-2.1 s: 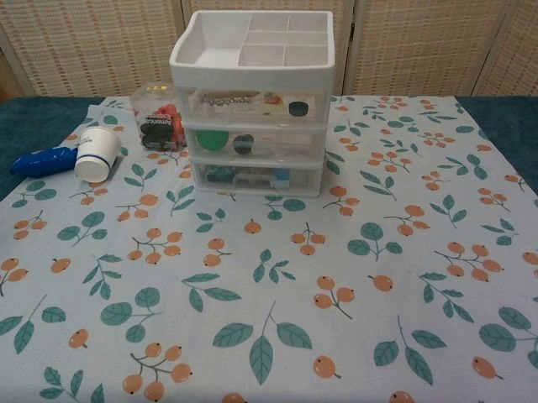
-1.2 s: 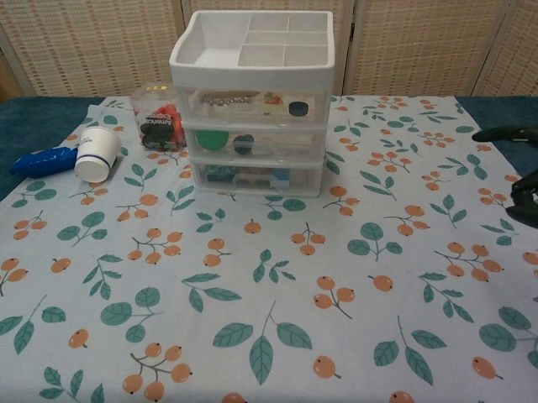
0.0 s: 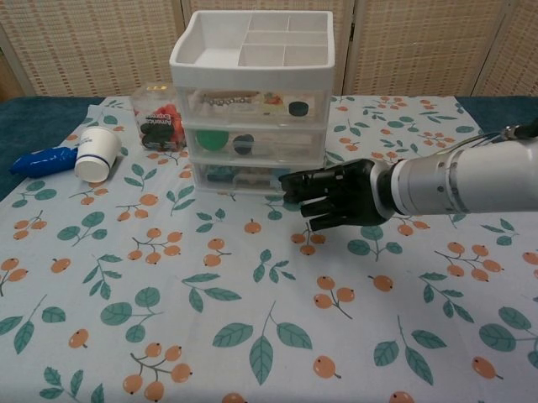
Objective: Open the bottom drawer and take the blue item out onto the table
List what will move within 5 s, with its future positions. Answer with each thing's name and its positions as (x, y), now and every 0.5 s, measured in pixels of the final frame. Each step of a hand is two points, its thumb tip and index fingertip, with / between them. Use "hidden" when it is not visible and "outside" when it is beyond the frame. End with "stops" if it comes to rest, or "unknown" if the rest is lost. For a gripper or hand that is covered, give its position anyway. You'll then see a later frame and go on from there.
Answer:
clear plastic drawer: (257, 166) (257, 166) (257, 166) (257, 166) (255, 166) (254, 168) (253, 171) (253, 171) (253, 171) (252, 172) (250, 185)
small blue and white block: (280, 177) (280, 177) (280, 177) (280, 177) (277, 176) (277, 179) (276, 182) (276, 182) (276, 182) (275, 183) (273, 196)
tan fluffy plush keychain: (251, 169) (251, 169) (251, 169) (251, 169) (250, 168) (249, 170) (249, 173) (249, 173) (249, 173) (249, 174) (248, 183)
black and silver robot hand: (285, 198)/(280, 179) (264, 189)/(254, 187) (254, 186)/(241, 191) (250, 185)/(231, 193) (247, 183)/(225, 193) (247, 187)/(226, 197) (251, 195)/(231, 194) (259, 199)/(245, 169) (279, 203)/(270, 166) (289, 212)/(278, 173) (292, 224)/(273, 191)

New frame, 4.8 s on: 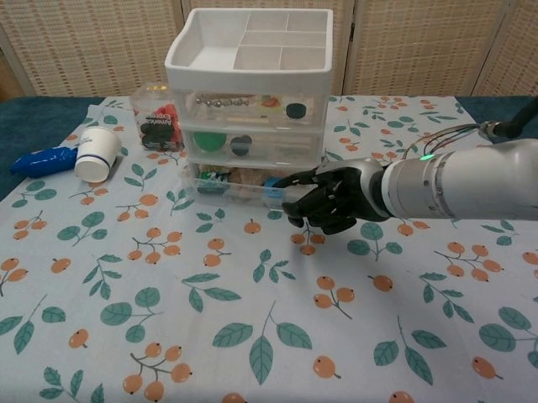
clear plastic drawer: (250, 180) (248, 196) (246, 208) stops
small blue and white block: (274, 191) (272, 207) (272, 222) stops
tan fluffy plush keychain: (248, 179) (247, 191) (245, 204) stops
black and silver robot hand: (291, 218)/(273, 186) (295, 237)/(272, 203) (302, 251)/(274, 217) (315, 220)/(274, 168) (310, 176)/(265, 128) (308, 176)/(252, 136) (305, 188)/(241, 152) (293, 201)/(231, 171) (279, 207)/(223, 177) (279, 200)/(241, 184) (279, 203)/(255, 197)

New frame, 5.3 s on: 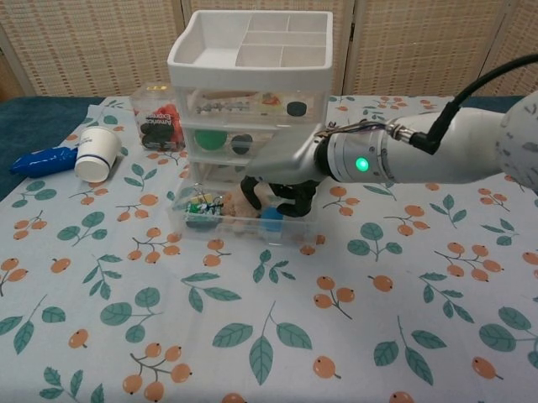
small blue and white block: (272, 222) (272, 222) (272, 222) (272, 222) (272, 222) (272, 222) (271, 221) (267, 217) (270, 197) (312, 183) (366, 216)
tan fluffy plush keychain: (244, 205) (242, 197) stops
black and silver robot hand: (279, 209)/(258, 207) (264, 195)/(252, 197) (255, 193)/(232, 189) (285, 218)/(238, 194) (292, 220)/(247, 202) (293, 226)/(253, 210) (286, 226)/(256, 213) (280, 220)/(256, 210) (283, 202)/(260, 190) (326, 191)/(302, 174) (382, 219)/(353, 200)

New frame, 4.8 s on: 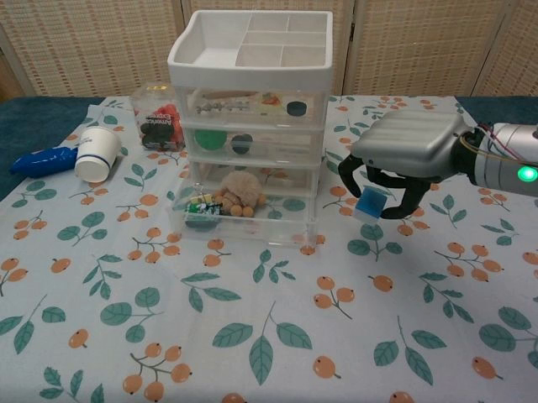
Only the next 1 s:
small blue and white block: (369, 206) (361, 236) (361, 236)
black and silver robot hand: (383, 214)/(359, 196) (378, 230)/(342, 210) (503, 156)/(449, 111)

